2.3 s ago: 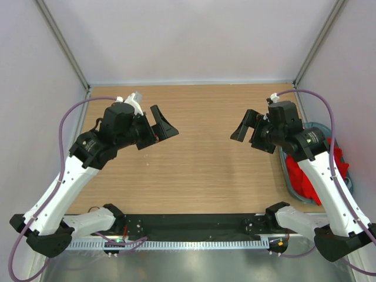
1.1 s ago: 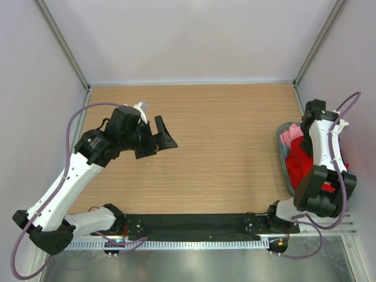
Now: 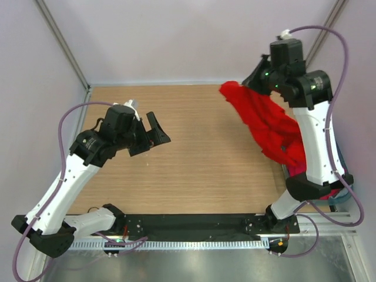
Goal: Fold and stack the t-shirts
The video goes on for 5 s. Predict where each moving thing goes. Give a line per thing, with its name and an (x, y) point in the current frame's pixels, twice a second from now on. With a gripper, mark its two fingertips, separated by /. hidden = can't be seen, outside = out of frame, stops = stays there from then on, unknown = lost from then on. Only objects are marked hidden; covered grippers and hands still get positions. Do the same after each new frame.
red t-shirt: (273, 126) (208, 152) (199, 163) (199, 163) (199, 163) (198, 160) (193, 153) (189, 149) stops
robot's left gripper: (150, 147)/(169, 138) (137, 156)/(154, 144) (151, 172)/(167, 161) (156, 185)/(171, 174) (159, 189)/(171, 180) (161, 158)/(161, 158) (144, 136)/(144, 136) (133, 118)/(144, 113) (160, 168)/(172, 164) (168, 178)/(177, 172) (173, 178)/(180, 174)
robot's right gripper: (243, 83)/(243, 83) (206, 147)/(212, 148) (229, 159)/(239, 160) (229, 178)/(238, 181) (228, 177)/(235, 180) (241, 152)/(241, 152) (216, 177)/(216, 177) (200, 159)/(208, 162) (239, 155)/(246, 159) (241, 158)/(248, 162) (242, 159)/(248, 163)

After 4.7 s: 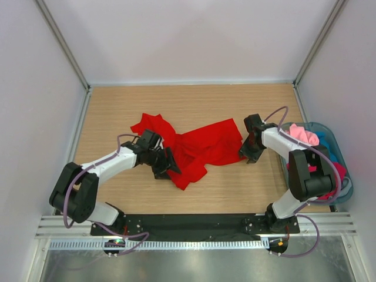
red t-shirt: (190, 149) (190, 149) (192, 147) (190, 140) (189, 137) (195, 160) (197, 167) stops
robot's left gripper: (172, 178)/(181, 172) (176, 175)/(177, 175) (167, 169)/(167, 169) (140, 125)/(140, 125) (135, 143)/(135, 143) (139, 173)/(149, 167) (145, 180)/(159, 172) (141, 183)/(154, 174) (135, 188)/(149, 177) (133, 192)/(147, 182) (138, 192)/(146, 185)
robot's right gripper: (242, 158)/(248, 162) (243, 158)/(248, 162) (247, 161)/(247, 161) (257, 141)/(257, 141) (263, 176)/(264, 176) (256, 169)/(261, 173) (245, 172)/(251, 178) (245, 177)/(251, 181) (249, 173)/(249, 173) (244, 173)/(248, 176) (245, 177)/(248, 179)

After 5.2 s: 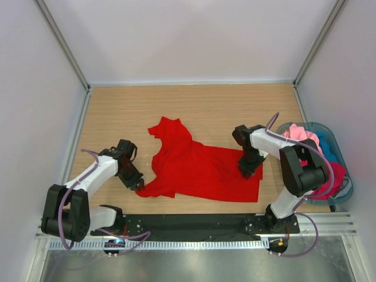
red t-shirt: (197, 167) (197, 141) (197, 116) (199, 142) (204, 156) stops
robot's left gripper: (141, 189)/(143, 187) (137, 155)/(137, 155) (126, 95)/(126, 95) (127, 177)/(135, 172) (152, 173)/(160, 168) (160, 171)/(165, 166) (157, 174)/(160, 171) stops
robot's right gripper: (245, 177)/(248, 179) (245, 151)/(245, 151) (264, 84)/(264, 84) (260, 167)/(260, 167) (251, 172)/(251, 172) (251, 171)/(251, 171) (251, 171)/(251, 171) (252, 169)/(252, 169) stops

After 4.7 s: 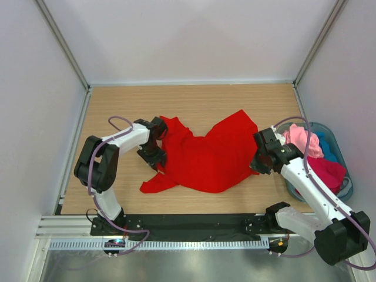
red t-shirt: (204, 156) (204, 156) (206, 150) (203, 110) (203, 117) (194, 117) (196, 135) (187, 92) (162, 117) (178, 141) (191, 146)
robot's left gripper: (157, 171)/(162, 167) (157, 176)/(161, 174) (159, 159)/(159, 159) (148, 94)/(148, 94) (104, 98)/(104, 98) (36, 52)/(36, 52) (83, 16)/(83, 16) outside outside (59, 27)/(59, 27) (135, 66)/(135, 66)
robot's right gripper: (253, 169)/(253, 169) (254, 168)/(254, 168) (257, 154)/(257, 154) (284, 71)/(284, 71) (300, 80)/(300, 80) (350, 69)/(350, 69) (297, 22)/(297, 22) (288, 22)/(288, 22) (320, 79)/(320, 79) (303, 73)/(303, 73) (250, 89)/(250, 89)

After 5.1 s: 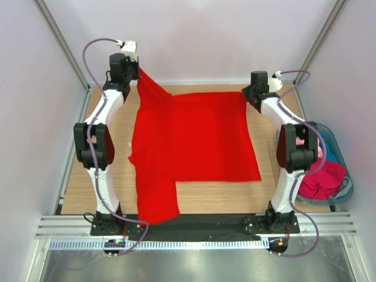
red t-shirt: (190, 143) (189, 121) (187, 102) (177, 108) (196, 126) (177, 80) (182, 121) (196, 156) (197, 157) (201, 147) (205, 140)
robot's left gripper: (138, 67)/(138, 67) (133, 59)/(133, 59) (90, 23)/(90, 23) (37, 37)/(37, 37) (74, 34)/(74, 34) (70, 19)/(70, 19) outside (63, 41)/(63, 41) (134, 83)/(134, 83) (144, 70)/(144, 70) (152, 73)/(152, 73)
robot's right gripper: (246, 92)/(246, 92) (244, 70)/(244, 70) (268, 45)/(268, 45) (316, 68)/(316, 68) (300, 54)/(300, 54) (301, 31)/(301, 31) outside (314, 69)/(314, 69) (255, 95)/(255, 95) (249, 80)/(249, 80) (248, 78)/(248, 78)

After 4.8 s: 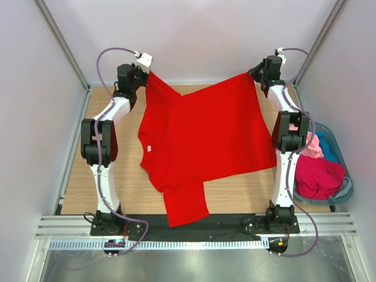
red t-shirt: (205, 140) (205, 141) (204, 142) (204, 147) (204, 150) (205, 150) (205, 150) (205, 150) (205, 150) (205, 150) (198, 147)
robot's left gripper: (148, 71)/(148, 71) (161, 83)/(161, 83) (158, 88)/(158, 88) (153, 104)/(153, 104) (157, 125)/(157, 125) (157, 135)/(157, 135) (156, 136)/(156, 136) (158, 138)/(162, 141) (142, 122)/(149, 123) (140, 133)/(147, 133) (138, 128)/(138, 128)
robot's right gripper: (250, 71)/(250, 71) (248, 80)/(248, 80) (256, 89)/(256, 89) (259, 93)/(259, 93) (259, 106)/(259, 106) (260, 110)/(260, 110) (261, 109)/(261, 109) (264, 110)/(267, 113) (247, 111)/(250, 113) (235, 128)/(239, 129) (243, 147)/(247, 148)

